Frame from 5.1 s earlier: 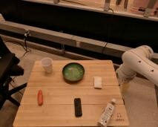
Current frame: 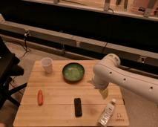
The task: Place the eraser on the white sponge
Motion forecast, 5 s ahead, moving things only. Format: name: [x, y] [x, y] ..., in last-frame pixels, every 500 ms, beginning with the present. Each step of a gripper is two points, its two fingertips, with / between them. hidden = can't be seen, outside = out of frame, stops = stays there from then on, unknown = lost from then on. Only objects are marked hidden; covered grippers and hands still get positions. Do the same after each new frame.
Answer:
robot's right gripper: [103, 98]/[89, 84] [100, 99]/[84, 87] [97, 100]/[80, 89] [93, 101]/[77, 91] [92, 102]/[75, 93] [90, 104]/[74, 95] [90, 106]/[74, 97] [89, 107]/[73, 98] stops

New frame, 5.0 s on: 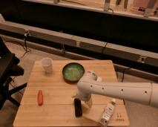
robot's right gripper: [89, 107]/[74, 98] [89, 107]/[74, 98] [89, 107]/[74, 98] [89, 107]/[74, 98] [89, 107]/[74, 98] [89, 107]/[74, 98] [89, 107]/[74, 98] [88, 108]/[73, 100] [84, 109]/[74, 103] [80, 106]/[77, 104] [81, 103]/[78, 102]

